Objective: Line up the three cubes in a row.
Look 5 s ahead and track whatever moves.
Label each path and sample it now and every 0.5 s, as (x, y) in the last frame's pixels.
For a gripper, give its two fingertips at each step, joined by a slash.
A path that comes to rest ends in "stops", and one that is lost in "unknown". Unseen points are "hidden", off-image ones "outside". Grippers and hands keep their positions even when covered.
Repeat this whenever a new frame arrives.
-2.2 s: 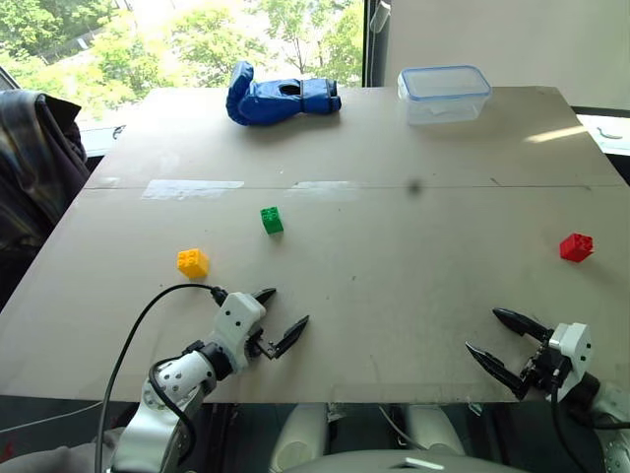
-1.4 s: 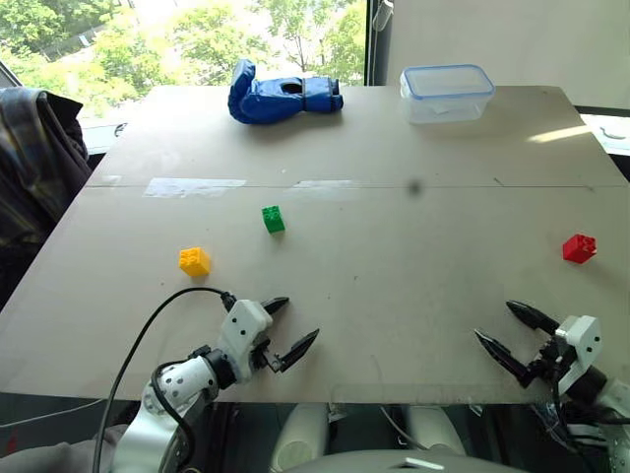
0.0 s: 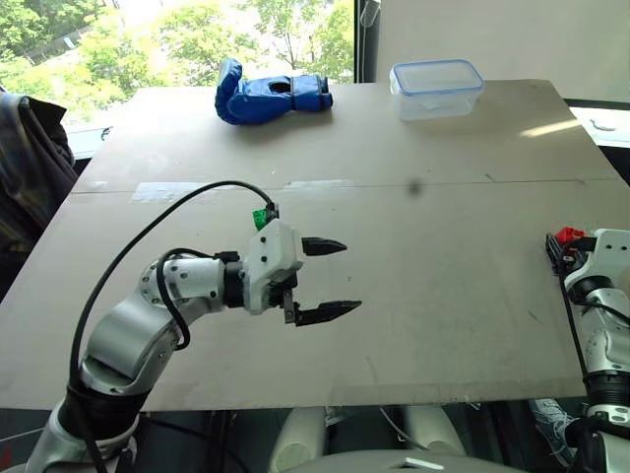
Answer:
red cube: (569, 240) (493, 260) (421, 278) (421, 273) (424, 275) (428, 276) (431, 276) (432, 277) (431, 277) (430, 276) (427, 274)
green cube: (264, 221) (260, 222) (258, 222) (259, 221) (261, 220) (266, 219) (270, 218) (292, 227) (327, 242) (359, 259) (374, 277)
yellow cube: hidden (179, 268) (177, 269) (178, 269) (181, 267) (186, 264) (190, 262) stops
left gripper: (348, 247)/(362, 303) (336, 258)/(349, 312) (327, 261)/(338, 317) (319, 265)/(329, 321) (293, 254)/(317, 297) (254, 236)/(293, 251) (245, 222)/(287, 224) (277, 221)/(309, 227) (323, 235)/(339, 248) (364, 250)/(366, 270) (378, 268)/(379, 288)
right gripper: (586, 236)/(548, 234) (491, 255)/(478, 267) (406, 271)/(410, 295) (408, 262)/(413, 292) (441, 246)/(445, 290) (476, 226)/(478, 277) (483, 211)/(478, 260) (489, 210)/(479, 256) (495, 218)/(488, 263) (502, 229)/(496, 275) (504, 240)/(499, 289)

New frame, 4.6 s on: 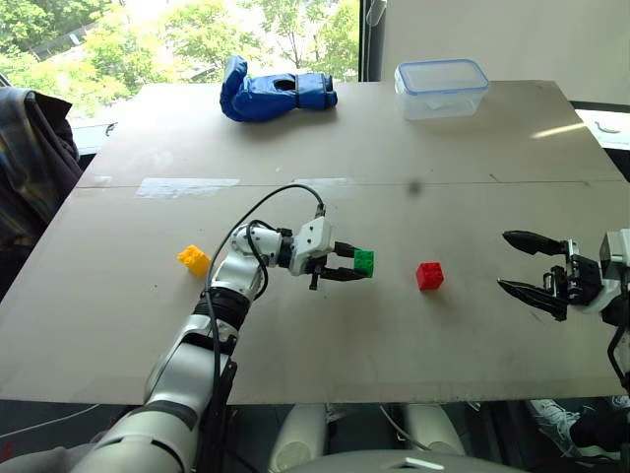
green cube: (364, 263) (376, 280) (374, 277) (373, 277) (371, 278) (373, 278) (375, 278) stops
yellow cube: (195, 260) (193, 261) (193, 261) (193, 261) (189, 262) hidden (196, 260) (195, 260) (195, 258) (196, 255) (222, 256)
left gripper: (368, 254)/(369, 275) (380, 271)/(381, 292) (377, 268)/(380, 288) (377, 265)/(382, 299) (363, 238)/(370, 280) (292, 223)/(321, 251) (191, 255)/(240, 259) (165, 269)/(216, 265) (179, 261)/(219, 258) (187, 257)/(214, 254) (218, 256)/(237, 258)
right gripper: (502, 235)/(497, 281) (504, 241)/(500, 291) (503, 240)/(499, 288) (502, 236)/(498, 286) (497, 232)/(494, 283) (478, 222)/(477, 273) (472, 223)/(473, 269) (476, 227)/(476, 272) stops

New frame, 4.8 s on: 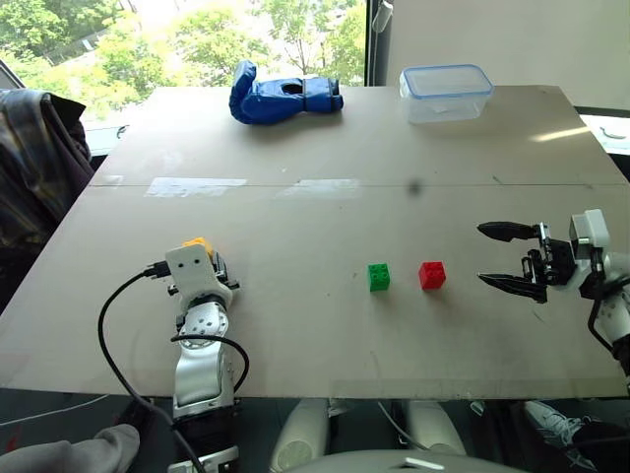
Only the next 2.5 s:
yellow cube: (199, 251) (258, 264) (317, 277) (330, 279) stops
left gripper: (193, 253)/(215, 250) (256, 261)/(271, 270) (318, 268)/(326, 290) (332, 266)/(338, 296) (332, 262)/(336, 299) (324, 258)/(328, 299)

